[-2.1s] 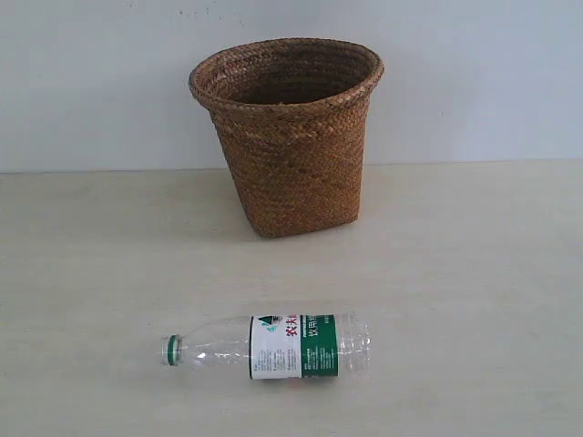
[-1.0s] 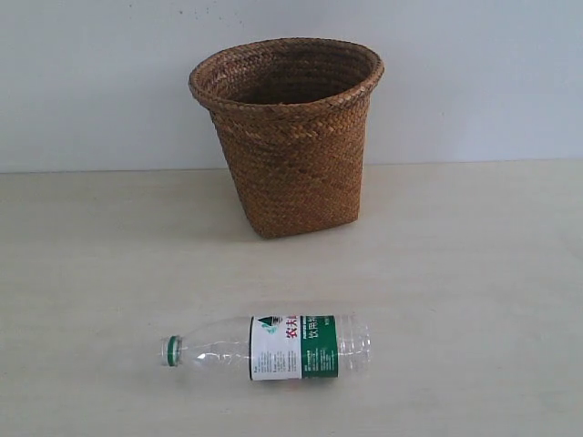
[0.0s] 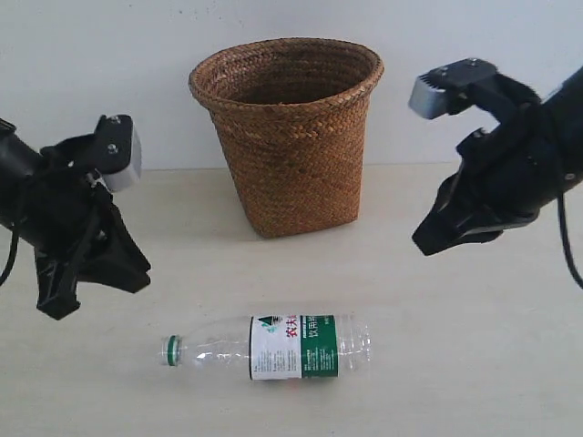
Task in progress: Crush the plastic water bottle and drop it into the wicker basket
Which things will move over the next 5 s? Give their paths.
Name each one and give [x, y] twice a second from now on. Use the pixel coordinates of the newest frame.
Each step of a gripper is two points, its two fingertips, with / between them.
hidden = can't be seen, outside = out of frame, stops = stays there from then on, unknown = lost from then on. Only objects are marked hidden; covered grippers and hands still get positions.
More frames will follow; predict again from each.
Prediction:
robot's left gripper: [143, 273]/[142, 284] [188, 299]/[166, 359] [202, 312]/[185, 371] [203, 330]/[189, 385] [198, 346]/[189, 376] [197, 347]/[189, 377] [197, 347]/[190, 377] [194, 348]/[187, 377] [195, 347]/[187, 377] [194, 353]/[186, 382] [196, 352]/[189, 382]
robot's right gripper: [418, 246]/[418, 246] [360, 272]/[360, 272] [351, 283]/[351, 283] [338, 301]/[338, 301] [315, 300]/[315, 300] [288, 295]/[288, 295] [288, 320]/[288, 320] [287, 346]/[288, 346] [285, 361]/[285, 361] [283, 357]/[283, 357] [249, 312]/[249, 312]

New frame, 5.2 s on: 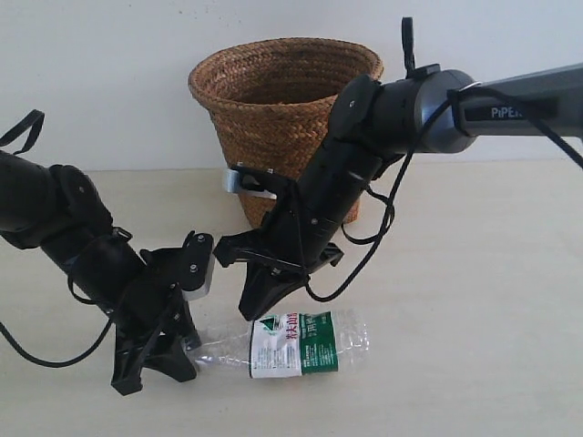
clear plastic water bottle: [270, 347] [269, 353] [268, 356] [270, 352] [272, 350] [272, 355] [272, 358] [275, 352] [279, 313] hidden hidden
robot's left gripper: [196, 352]/[189, 381] [195, 352]/[188, 381] [194, 353]/[187, 382] [195, 353]/[188, 382] [196, 353]/[190, 382] [196, 354]/[190, 382] [196, 357]/[190, 384] [196, 358]/[190, 385] [196, 337]/[190, 365] [206, 187]/[202, 216] [180, 12]/[226, 81]
robot's right gripper: [244, 311]/[244, 311] [245, 351]/[246, 351] [252, 366]/[252, 366] [254, 359]/[254, 359] [267, 304]/[267, 304] [307, 347]/[307, 347] [305, 374]/[305, 374] [288, 309]/[288, 309] [414, 255]/[414, 255] [503, 308]/[503, 308] [500, 299]/[500, 299]

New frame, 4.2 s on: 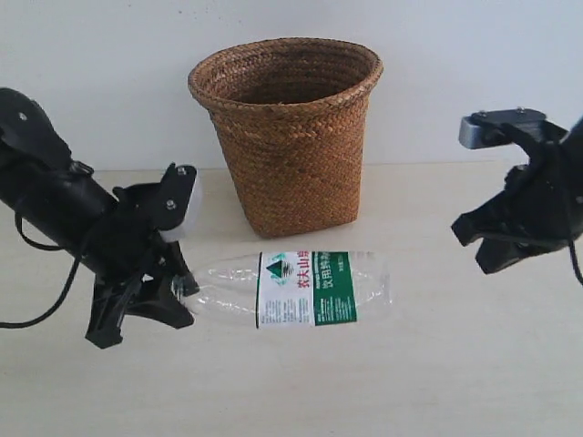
robot's left gripper: [194, 296]/[187, 326] [199, 47]/[210, 75] [185, 17]/[225, 79] [147, 103]/[149, 106] [36, 195]/[39, 197] outside outside outside outside outside outside
robot's right gripper: [478, 267]/[478, 267] [503, 300]/[503, 300] [499, 294]/[499, 294] [471, 243]/[472, 243] [548, 226]/[548, 226] outside outside outside stops

